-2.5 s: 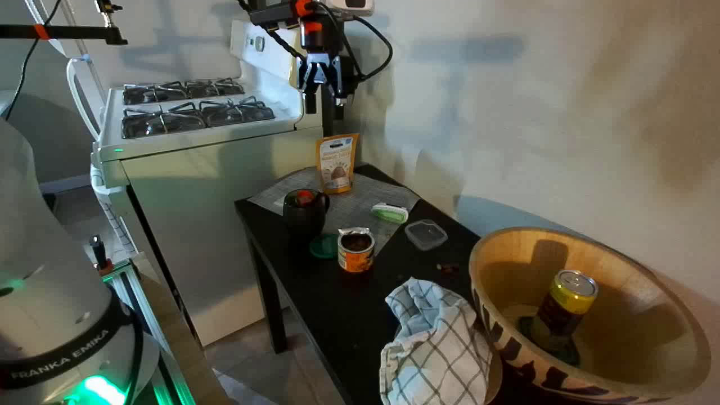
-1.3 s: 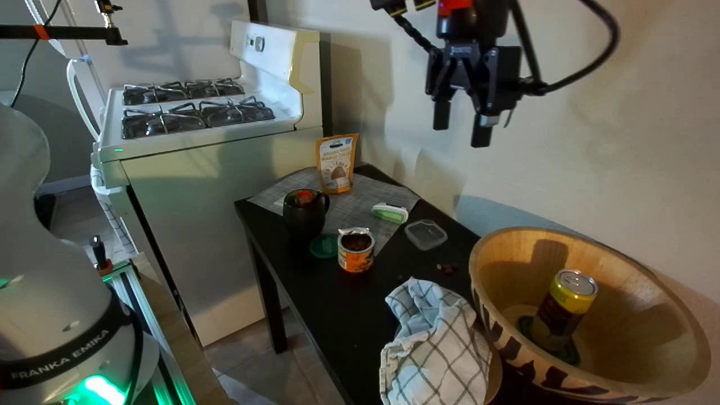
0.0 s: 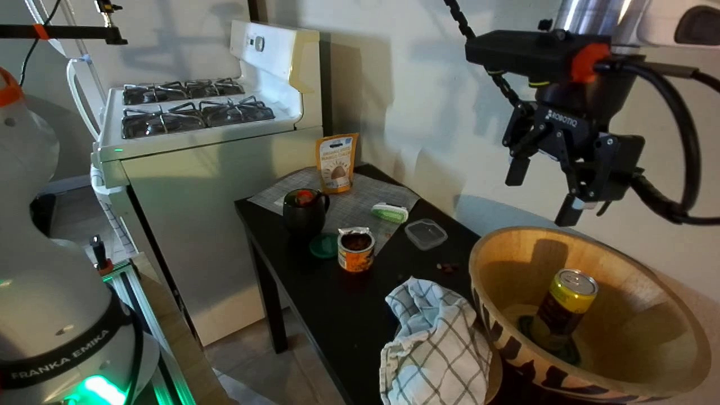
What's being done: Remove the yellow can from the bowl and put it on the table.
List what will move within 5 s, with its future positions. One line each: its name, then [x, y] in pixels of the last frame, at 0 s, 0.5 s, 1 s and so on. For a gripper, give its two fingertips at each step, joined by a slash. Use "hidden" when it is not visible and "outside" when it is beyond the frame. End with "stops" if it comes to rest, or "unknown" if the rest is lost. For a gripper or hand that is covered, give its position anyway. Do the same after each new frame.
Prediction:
yellow can: [561, 311] [561, 311] [561, 311] [561, 311] [561, 311] [562, 311] [565, 307] [572, 271] [507, 216] [446, 166] [443, 182]
gripper: [562, 224]/[514, 187] [605, 264]/[548, 226] [649, 299]/[573, 255] [627, 296]/[559, 254] [608, 303]/[549, 265] [603, 306]/[548, 270] [591, 307]/[554, 283] [605, 266]/[560, 246] [573, 184]/[525, 181] [462, 141]/[426, 143] [459, 163]/[427, 166]

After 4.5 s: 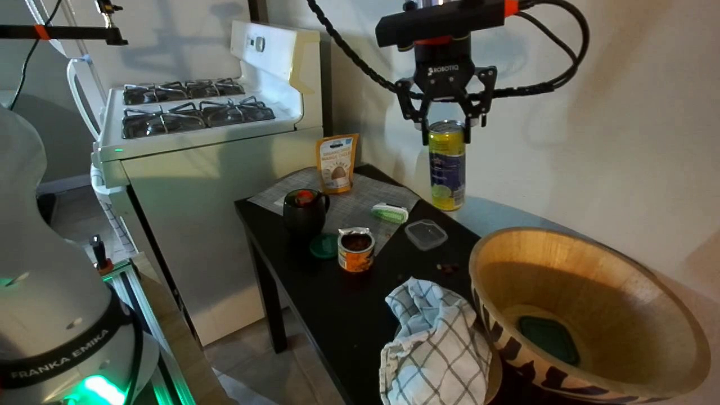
yellow can: [447, 165] [442, 180] [460, 205] [463, 219] [464, 232] [455, 235] [454, 230] [458, 228] stops
gripper: [466, 142]/[430, 144] [459, 160]/[426, 163] [478, 185]/[448, 186] [489, 199]/[460, 200] [483, 215]/[454, 215] [472, 217]/[445, 217] [474, 211]/[448, 210] [475, 212]/[449, 212] [478, 216]/[453, 218] [476, 209]/[452, 211] [477, 209]/[450, 210]

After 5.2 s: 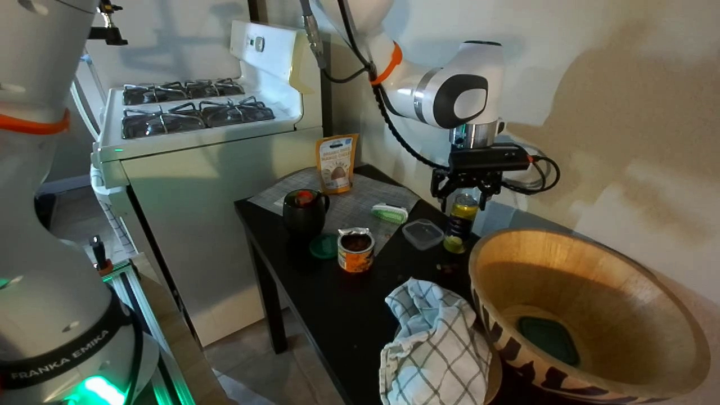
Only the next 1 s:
gripper: [479, 208]/[445, 210] [482, 204]/[441, 204] [460, 218]/[415, 205]

